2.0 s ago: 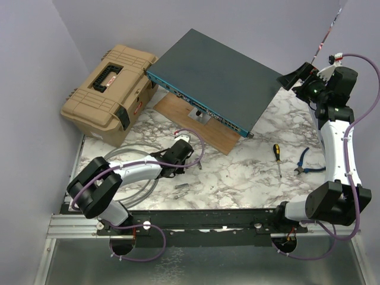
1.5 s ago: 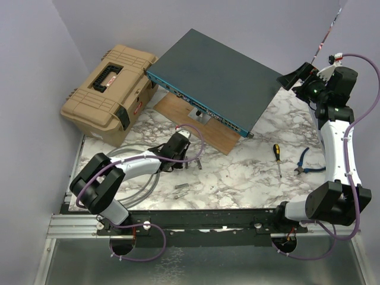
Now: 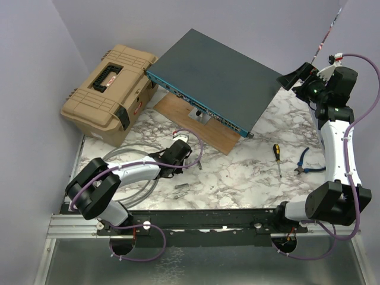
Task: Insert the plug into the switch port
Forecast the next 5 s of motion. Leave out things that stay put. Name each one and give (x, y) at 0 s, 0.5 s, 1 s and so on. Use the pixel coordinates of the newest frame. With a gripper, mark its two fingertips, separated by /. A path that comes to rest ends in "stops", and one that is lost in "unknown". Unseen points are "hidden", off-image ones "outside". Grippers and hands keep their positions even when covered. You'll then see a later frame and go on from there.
small metal plug module: hidden hidden hidden hidden (168, 111) (173, 109) (177, 107) (179, 103) (180, 102) stops
robot's left gripper: (177, 166)/(179, 166) (176, 154)/(177, 154) (163, 133)/(165, 134) (162, 121)/(164, 121) (163, 118)/(165, 119) (168, 113)/(170, 114) (172, 112)/(174, 113) (173, 109)/(175, 110) stops
robot's right gripper: (279, 79)/(293, 88) (280, 78)/(293, 88) (281, 77)/(295, 87) (276, 79)/(287, 92) (272, 82)/(277, 95) (270, 80)/(271, 91) (270, 81)/(269, 89) stops

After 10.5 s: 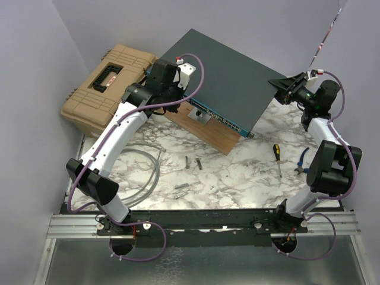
robot's left gripper: (178, 104)/(180, 105) (178, 103)/(180, 104) (179, 102)/(181, 103) (180, 100)/(182, 101) (179, 96)/(185, 99) (173, 100)/(179, 102) (176, 105)/(176, 105) (179, 103)/(179, 103) (180, 99)/(180, 99) stops

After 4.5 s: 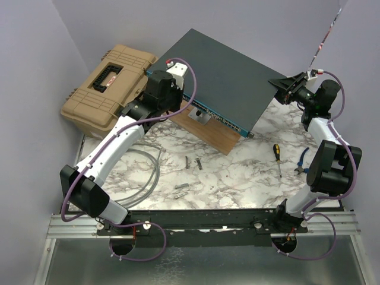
robot's left gripper: (182, 99)/(182, 99) (183, 99)/(183, 99) (183, 98)/(183, 98) (183, 97)/(183, 97) (181, 99)/(183, 99) (169, 109)/(176, 110) (161, 130)/(175, 134) (162, 142)/(175, 145) (169, 156)/(184, 160) (175, 160)/(190, 164) (182, 160)/(189, 162)
robot's right gripper: (269, 82)/(268, 89) (269, 82)/(268, 89) (269, 82)/(268, 89) (269, 82)/(268, 89) (269, 82)/(268, 89) (269, 82)/(268, 89) (271, 80)/(270, 91) (279, 79)/(281, 93) (290, 71)/(300, 84) (290, 74)/(300, 87) (289, 74)/(299, 87)

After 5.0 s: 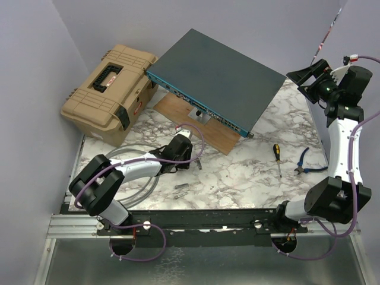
small metal plug module: hidden hidden hidden hidden hidden hidden hidden hidden (190, 126) (199, 118) (206, 108)
robot's left gripper: (182, 160)/(189, 162) (181, 159)/(181, 159) (174, 158)/(174, 158) (182, 161)/(185, 163) (185, 163)/(192, 167) (180, 165)/(187, 168) (186, 164)/(187, 164) (179, 153)/(180, 153) (190, 132)/(191, 132) (196, 122)/(197, 122) (206, 111)/(206, 112)
robot's right gripper: (289, 74)/(299, 87) (288, 76)/(297, 89) (287, 76)/(296, 90) (287, 76)/(296, 90) (287, 76)/(296, 90) (287, 76)/(296, 89) (286, 76)/(295, 90) (283, 74)/(293, 84) (255, 78)/(264, 73) (228, 94)/(230, 84) (214, 100)/(212, 95)

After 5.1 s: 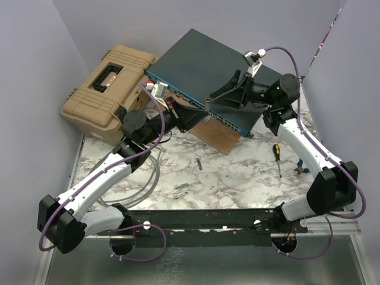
robot's left gripper: (207, 111)/(207, 111) (209, 110)/(210, 110) (210, 111)/(211, 111) (201, 107)/(210, 112) (200, 100)/(213, 105) (207, 101)/(216, 104) (202, 104)/(209, 105) (204, 105)/(211, 107) (207, 104)/(210, 105) (203, 106)/(205, 106) (179, 106)/(181, 107)
robot's right gripper: (212, 100)/(210, 95) (208, 99)/(206, 97) (207, 97)/(207, 97) (206, 94)/(206, 94) (208, 90)/(209, 90) (210, 94)/(210, 94) (210, 94)/(210, 94) (209, 94)/(210, 94) (209, 94)/(209, 94) (208, 92)/(210, 95) (227, 72)/(233, 82)

